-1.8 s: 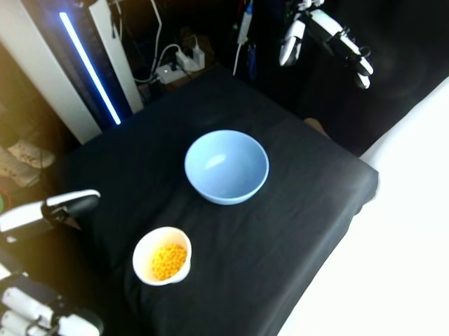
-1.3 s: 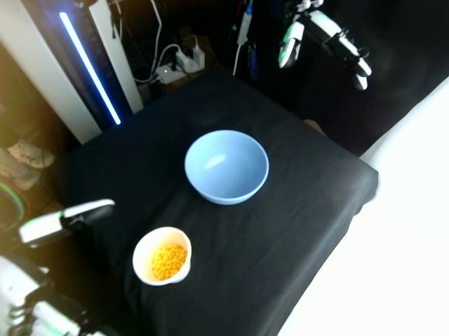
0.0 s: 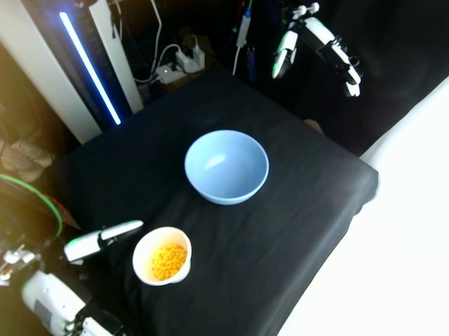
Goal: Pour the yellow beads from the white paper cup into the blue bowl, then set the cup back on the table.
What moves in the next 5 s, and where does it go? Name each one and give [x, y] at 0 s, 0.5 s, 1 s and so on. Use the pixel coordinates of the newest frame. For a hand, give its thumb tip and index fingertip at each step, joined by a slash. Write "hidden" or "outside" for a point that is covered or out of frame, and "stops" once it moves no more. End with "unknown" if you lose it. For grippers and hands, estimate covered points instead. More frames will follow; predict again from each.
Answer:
white paper cup: [162, 256] [162, 256] [162, 256] [162, 256] [162, 256] [161, 249] [162, 237] [163, 225] [175, 204] [184, 199] [192, 196]
yellow beads: [168, 262] [168, 262] [168, 262] [168, 262] [168, 262] [166, 255] [165, 246] [164, 236] hidden hidden hidden
left robot hand: [142, 224]/[146, 335] [160, 221]/[175, 335] [168, 216]/[191, 329] [172, 212]/[200, 320] [175, 207]/[208, 309] [180, 216]/[203, 265] [179, 207]/[202, 252] [178, 197]/[201, 239] [177, 187]/[219, 220] [184, 182]/[225, 218] [191, 183]/[234, 217]
right robot hand: [275, 78]/[351, 95] [275, 80]/[350, 97] [276, 82]/[347, 100] [275, 83]/[345, 102] [274, 85]/[344, 104] [274, 85]/[344, 105] [273, 86]/[341, 106] [272, 87]/[339, 108] [269, 89]/[336, 111] stops

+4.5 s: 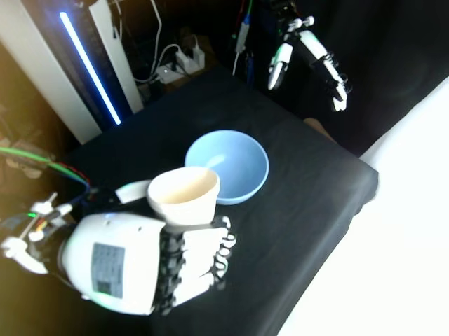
white paper cup: [184, 199] [192, 196] [199, 192] [205, 184] [206, 182] [206, 183] [205, 182] [204, 182] [200, 183] [195, 186] [185, 194]
left robot hand: [184, 182]/[225, 218] [191, 183]/[234, 217] [198, 184]/[242, 217] [206, 180]/[246, 202] [209, 180]/[244, 202] [210, 182]/[243, 204] [210, 182]/[243, 203] [210, 182]/[243, 201] [205, 182]/[241, 204] [196, 183]/[239, 209] [184, 186]/[233, 217]
right robot hand: [271, 89]/[337, 111] [269, 90]/[334, 112] [267, 91]/[332, 114] [267, 92]/[332, 116] [267, 92]/[332, 117] stops

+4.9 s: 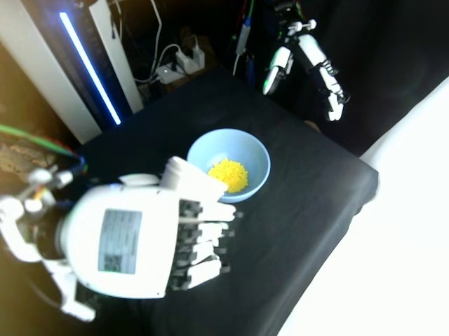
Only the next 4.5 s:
white paper cup: [190, 188] [166, 216] [145, 239] [138, 245] [131, 251] [137, 255] [141, 242] [135, 237] [137, 230] [136, 230]
left robot hand: [189, 183]/[237, 213] [167, 198]/[215, 232] [150, 209]/[199, 250] [149, 202]/[204, 265] [149, 195]/[209, 280] [156, 207]/[203, 292] [157, 202]/[203, 279] [149, 201]/[194, 272] [142, 198]/[192, 268] [133, 191]/[188, 262]
right robot hand: [265, 94]/[331, 120] [262, 97]/[328, 122] [260, 99]/[325, 125] [260, 99]/[325, 125] [260, 99]/[325, 125] [261, 99]/[323, 123] [256, 101]/[316, 127] [254, 103]/[313, 129] [254, 102]/[314, 127] [256, 99]/[319, 122]

